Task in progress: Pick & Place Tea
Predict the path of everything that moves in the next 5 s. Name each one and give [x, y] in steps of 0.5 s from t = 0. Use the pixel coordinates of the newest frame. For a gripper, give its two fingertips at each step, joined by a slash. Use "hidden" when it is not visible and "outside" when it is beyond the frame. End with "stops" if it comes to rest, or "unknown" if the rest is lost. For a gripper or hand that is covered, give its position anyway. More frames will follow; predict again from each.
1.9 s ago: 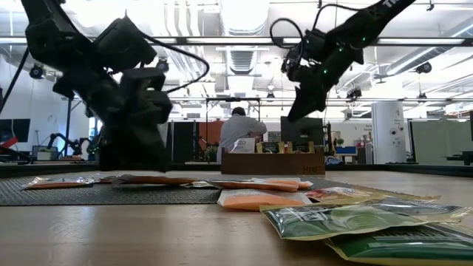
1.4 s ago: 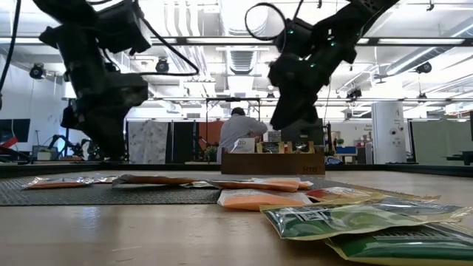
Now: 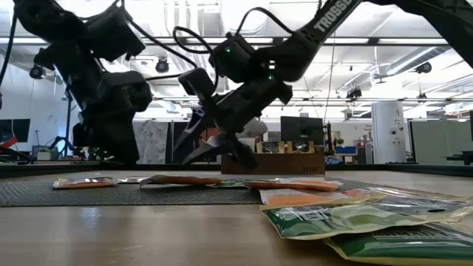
red and yellow tea packet: [132, 180] [138, 180] [155, 179] [159, 179] [170, 178] [182, 176] [182, 175] [187, 170] [222, 150] [293, 117] [300, 138]
red and yellow tea packet: [84, 183] [91, 183] [109, 183] [109, 183] [114, 183] [123, 184] stops
white and orange Tazo packet: [181, 181] [188, 181] [207, 181] [208, 181] [214, 181] [224, 181] stops
grey woven mat: [197, 189] [203, 189] [219, 190] [220, 190] [225, 190] [233, 191] stops
green tea packet: [234, 184] [241, 184] [263, 184] [264, 184] [272, 184] [283, 185] stops
white and orange Tazo packet: [290, 185] [297, 185] [322, 185] [324, 185] [333, 186] [347, 186] stops
white and orange Tazo packet: [305, 199] [313, 199] [340, 198] [342, 198] [351, 198] [364, 199] stops
red and yellow tea packet: [377, 194] [385, 194] [410, 194] [412, 194] [423, 195] [439, 196] stops
robot's left gripper: [133, 165]/[136, 161] [126, 181]/[129, 179] [131, 194]/[134, 192] [159, 157]/[162, 154] [164, 185]/[167, 182] [160, 194]/[163, 191] [159, 194]/[163, 191] [166, 188]/[169, 185] [168, 147]/[171, 143] [174, 131]/[177, 126] [173, 139]/[176, 135]
robot's right gripper: [176, 150]/[184, 161] [178, 154]/[187, 164] [191, 168]/[203, 178] [188, 163]/[200, 173] [187, 147]/[199, 158] [213, 162]/[225, 172] [202, 170]/[215, 181] [197, 165]/[201, 170] [239, 124]/[239, 124] [293, 109]/[293, 109] [298, 127]/[298, 127]

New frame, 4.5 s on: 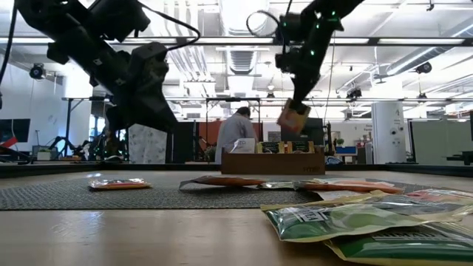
red and yellow tea packet: [293, 117] [300, 138] [309, 144] [307, 150] [302, 153] stops
red and yellow tea packet: [119, 184] [119, 184] [119, 184] [119, 184] [119, 184] [119, 184] [119, 184] [120, 184] [122, 184] [125, 184] [129, 183]
robot's left gripper: [174, 131]/[177, 126] [173, 139]/[176, 135] [173, 140]/[176, 136] [173, 140]/[176, 136] [173, 140]/[176, 136] [162, 143]/[165, 138] [95, 150]/[93, 143] [75, 182]/[77, 178] [122, 175]/[125, 172] [106, 149]/[105, 141] [114, 187]/[115, 182]
robot's right gripper: [293, 109]/[293, 109] [298, 127]/[298, 127] [309, 137]/[309, 137] [301, 142]/[301, 142] [298, 142]/[296, 141] [286, 110]/[285, 110] [279, 93]/[279, 97] [216, 78]/[218, 85] [212, 116]/[215, 122] [187, 144]/[192, 154] [156, 153]/[162, 162]

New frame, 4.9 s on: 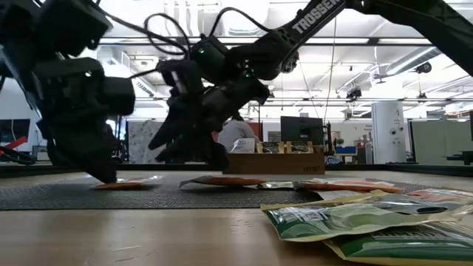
red and yellow tea packet: [127, 183] [139, 184] [149, 183] [151, 182] [154, 181] [154, 181] [165, 169] [218, 139] [284, 129] [300, 143] [303, 148]
white and orange Tazo packet: [223, 182] [240, 182] stops
grey woven mat: [231, 191] [244, 191] stops
green tea packet: [283, 185] [299, 185] stops
white and orange Tazo packet: [349, 187] [371, 186] stops
white and orange Tazo packet: [363, 199] [398, 199] stops
red and yellow tea packet: [438, 197] [458, 195] [458, 195] [458, 195] [457, 194] [451, 192] stops
robot's left gripper: [110, 181]/[111, 175] [113, 210]/[114, 206] [128, 204]/[130, 201] [129, 204]/[131, 200] [130, 204]/[132, 200] [132, 203]/[134, 200] [139, 187]/[140, 183] [142, 140]/[144, 137] [145, 131]/[147, 128] [146, 131]/[148, 128] [144, 135]/[147, 133]
robot's right gripper: [152, 147]/[157, 156] [182, 167]/[190, 177] [162, 158]/[171, 170] [171, 171]/[181, 180] [162, 173]/[171, 182] [162, 169]/[166, 175] [166, 161]/[166, 162] [217, 108]/[217, 108] [299, 116]/[299, 116] [302, 135]/[302, 135] [308, 143]/[308, 143]

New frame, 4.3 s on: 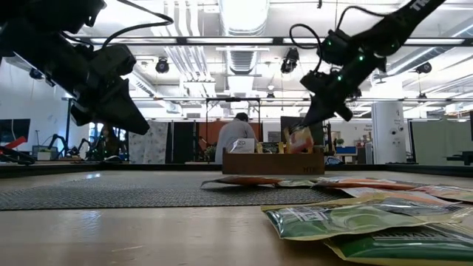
red and yellow tea packet: [299, 140] [302, 146] [305, 151] [308, 155] [309, 152] [310, 154] [312, 156] stops
robot's left gripper: [145, 131]/[148, 128] [144, 133]/[147, 131] [146, 137]/[149, 135] [145, 140]/[148, 138] [145, 140]/[148, 138] [145, 140]/[148, 138] [145, 140]/[148, 138] [143, 142]/[145, 138] [156, 148]/[156, 143] [164, 126]/[164, 118] [215, 112]/[218, 104]
robot's right gripper: [303, 127]/[303, 127] [306, 143]/[306, 143] [306, 143]/[306, 143] [313, 148]/[313, 148] [318, 143]/[318, 143] [319, 145]/[319, 145] [321, 146]/[323, 146] [319, 116]/[323, 118] [340, 106]/[343, 113] [419, 105]/[424, 114] [424, 84]/[428, 100]

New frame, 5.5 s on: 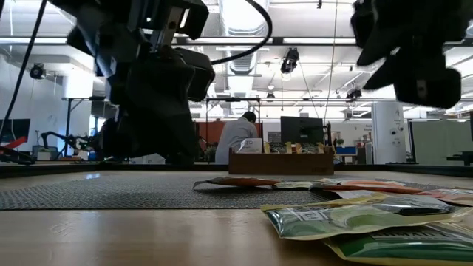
white and orange Tazo packet: [236, 183] [237, 182] [239, 179] [243, 174] [239, 143] [234, 97] [244, 91] [248, 72] [256, 43] [249, 46] [253, 37]
robot's left gripper: [185, 163]/[190, 152] [178, 186]/[186, 179] [192, 186]/[199, 180] [219, 169]/[226, 162] [224, 161]/[225, 160] [226, 88]/[226, 88] [242, 96]/[242, 96] [239, 53]/[239, 53] [247, 32]/[247, 32] [240, 32]/[240, 32] [242, 27]/[242, 27]
robot's right gripper: [361, 70]/[367, 89] [266, 129]/[273, 140] [263, 183]/[268, 188] [254, 179]/[260, 184] [242, 153]/[247, 160] [296, 56]/[299, 60] [329, 61]/[332, 63] [294, 20]/[295, 23] [273, 18]/[276, 27] [270, 9]/[273, 20] [261, 27]/[264, 35]

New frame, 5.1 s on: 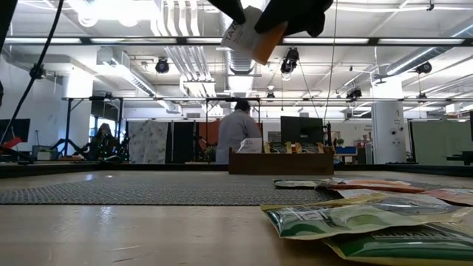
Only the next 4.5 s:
white and orange Tazo packet: [254, 35] [255, 41] [253, 37] [251, 15] [253, 7] [256, 15] [256, 15] [252, 41] [249, 66] [245, 92]
robot's left gripper: [243, 24]/[243, 24] [243, 23]/[243, 23] [239, 16]/[239, 15] [229, 9]/[228, 6] outside outside [234, 13]/[233, 4] [240, 18]/[239, 12] [240, 33]/[240, 33] [233, 88]/[233, 88]
robot's right gripper: [259, 32]/[263, 40] [260, 38]/[260, 39] [258, 44]/[258, 44] [258, 14]/[258, 15] [259, 11]/[260, 12] [262, 18]/[262, 19] [262, 18]/[262, 18] [261, 20]/[261, 20] [259, 27]/[262, 30] [299, 48]/[310, 56]

